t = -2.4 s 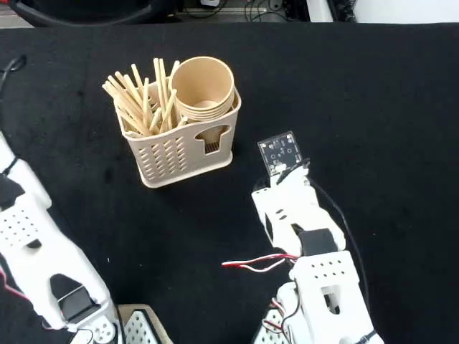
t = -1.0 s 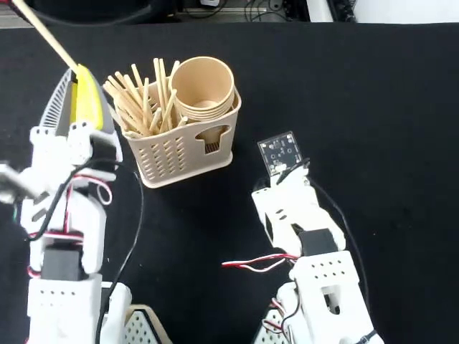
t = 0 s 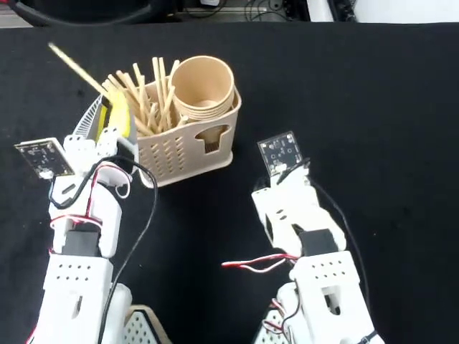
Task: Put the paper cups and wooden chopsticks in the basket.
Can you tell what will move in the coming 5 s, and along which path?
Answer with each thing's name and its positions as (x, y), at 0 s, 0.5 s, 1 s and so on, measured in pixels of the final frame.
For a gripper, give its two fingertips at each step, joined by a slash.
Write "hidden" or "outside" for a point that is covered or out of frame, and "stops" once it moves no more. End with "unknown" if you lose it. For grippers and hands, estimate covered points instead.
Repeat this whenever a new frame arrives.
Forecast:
wooden chopstick: (102, 90) (125, 118) (135, 129) stops
left gripper: (102, 94)/(113, 90) (35, 127)/(57, 114) outside outside outside outside outside outside outside (0, 184)/(6, 183) (10, 177)/(16, 175)

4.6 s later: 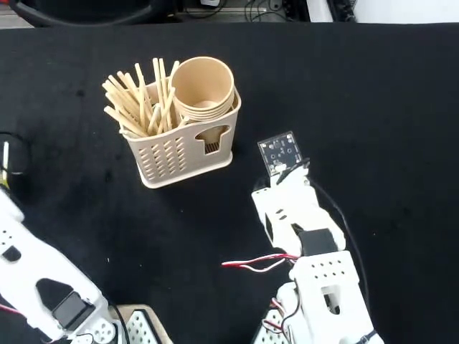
wooden chopstick: (4, 185) hidden hidden hidden hidden hidden (52, 84) (81, 76) (101, 93) (121, 110) (133, 120)
left gripper: (0, 184)/(6, 183) (12, 175)/(19, 173) (24, 166)/(31, 162) (21, 155)/(28, 152) (7, 144)/(15, 141) outside outside (7, 20)/(13, 16) (40, 47)/(59, 44) (74, 73)/(105, 71) (88, 112)/(121, 110)

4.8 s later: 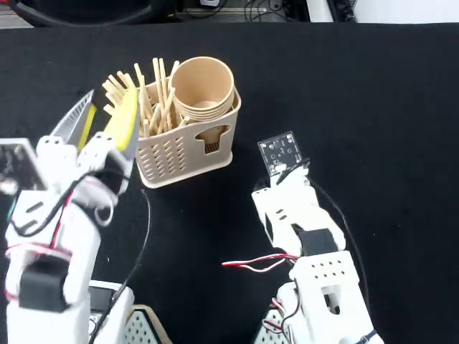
left gripper: (94, 90)/(133, 87) (78, 147)/(104, 143) (67, 196)/(81, 192) (75, 215)/(86, 211) (77, 222)/(87, 219) stops
right gripper: (263, 182)/(271, 179) (268, 188)/(277, 186) (275, 197)/(284, 195) (283, 219)/(292, 218) (287, 228)/(296, 226) stops

